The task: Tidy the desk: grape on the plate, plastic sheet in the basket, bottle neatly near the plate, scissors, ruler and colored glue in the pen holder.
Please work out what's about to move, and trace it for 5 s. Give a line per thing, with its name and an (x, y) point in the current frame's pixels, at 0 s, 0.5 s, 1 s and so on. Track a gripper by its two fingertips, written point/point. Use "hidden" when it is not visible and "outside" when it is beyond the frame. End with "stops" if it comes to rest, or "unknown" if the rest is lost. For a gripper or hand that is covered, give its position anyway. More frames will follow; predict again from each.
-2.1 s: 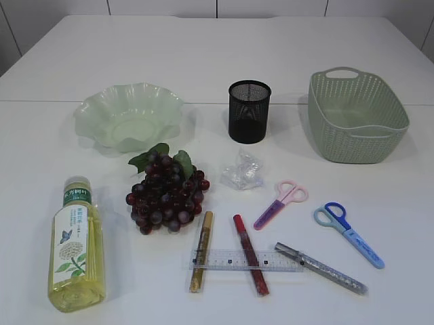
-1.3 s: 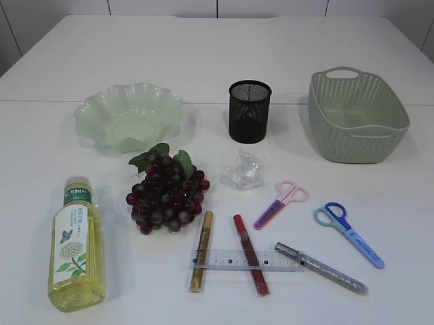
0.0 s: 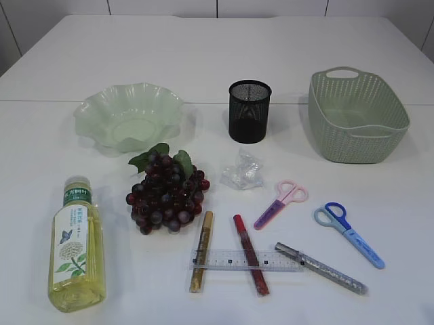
bunch of dark red grapes: (167, 191) (167, 191) (167, 191) (167, 191) (167, 191) (168, 191) (168, 192) (165, 183) (146, 137) (113, 59) (103, 61)
robot's left gripper: outside outside outside/(20, 128) (121, 133)/(147, 134) (124, 161)/(161, 164) (133, 189)/(167, 192) (139, 200)/(169, 201) (145, 201)/(157, 202) (140, 147)/(151, 147) (97, 24)/(110, 24) (81, 30)/(93, 31)

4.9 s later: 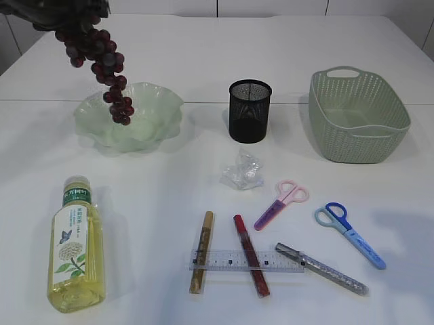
bunch of dark red grapes: (98, 56) (126, 90) (144, 116) stops
pale green wavy plate: (129, 116) (128, 116) (133, 125) stops
robot's left gripper: (75, 23)/(86, 23) (111, 78)/(123, 79) (96, 78)/(130, 81) (50, 46)/(84, 49) (24, 108)/(58, 114) outside/(23, 173) outside outside stops
robot's right gripper: outside outside outside outside outside (404, 110)/outside (277, 101)/(309, 101) (242, 128)/(276, 127) (241, 158)/(273, 156) (238, 168)/(269, 167) (239, 169)/(266, 169)

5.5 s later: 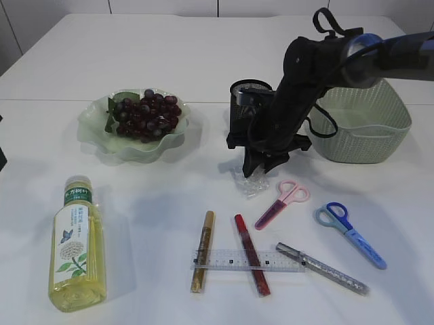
crumpled clear plastic sheet: (252, 179) (252, 172) (269, 107) (364, 82) (363, 103) (348, 129) stops
robot's left gripper: outside outside outside outside outside outside outside/(12, 149) outside/(35, 175) (12, 212)/(61, 197) (34, 227)/(79, 215) (44, 237)/(92, 223)
robot's right gripper: (246, 173)/(258, 172) (248, 165)/(257, 165) (263, 100)/(273, 100) (358, 69)/(369, 69) (359, 76)/(395, 78) (374, 69)/(412, 71) (399, 69)/outside (413, 134)/outside (428, 120)/outside (432, 115)/outside (432, 115)/outside

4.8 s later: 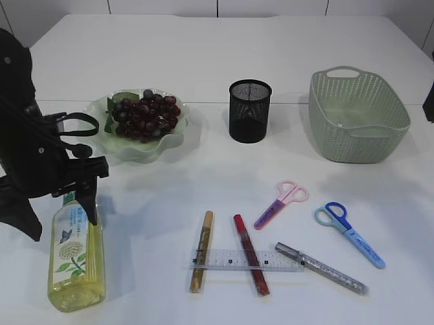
bottle of yellow tea: (77, 249) (77, 249) (77, 249) (77, 248) (73, 240) (67, 224) (57, 180) (63, 172) (69, 132) (89, 122) (108, 140)
robot's left gripper: (40, 232)/(89, 218) (49, 242)/(96, 228) (55, 250)/(100, 238) (64, 252)/(97, 243) (67, 244)/(99, 236) (61, 224)/(91, 226) (50, 178)/(80, 182) (58, 172)/(86, 176) (65, 129)/(93, 135) (87, 116)/(113, 125) (111, 137)/(135, 144)

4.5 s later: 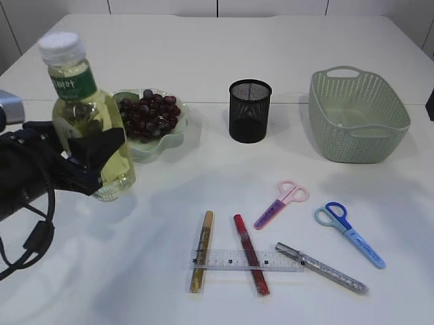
bottle of yellow tea: (90, 122) (109, 141) (123, 155) (121, 155) stops
robot's left gripper: (88, 119)/(114, 128) (112, 138)/(135, 145) (117, 150)/(141, 155) (110, 135)/(144, 142) (97, 73)/(134, 82) (53, 83)/(91, 86) (22, 129)/(63, 135) outside outside stops
robot's right gripper: outside outside outside outside outside outside outside (397, 134)/outside (349, 198)/(386, 186) (340, 235)/(373, 220) (334, 238)/(364, 222)

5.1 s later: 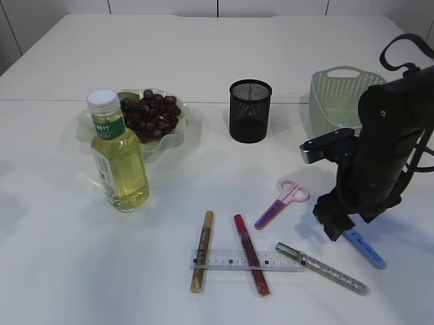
blue scissors: (348, 232) (348, 232) (345, 236) (344, 238) (335, 205) (270, 104) (257, 72) (252, 55) (259, 60) (256, 90) (254, 110)
robot's right gripper: (333, 236)/(363, 221) (333, 243)/(360, 229) (335, 243)/(353, 234) (338, 240)/(348, 236) (333, 214)/(343, 210) (267, 111)/(277, 110) (242, 47)/(251, 48) (251, 55)/(260, 55) (256, 60)/(265, 60) (254, 61)/(266, 61) (243, 61)/(259, 61)

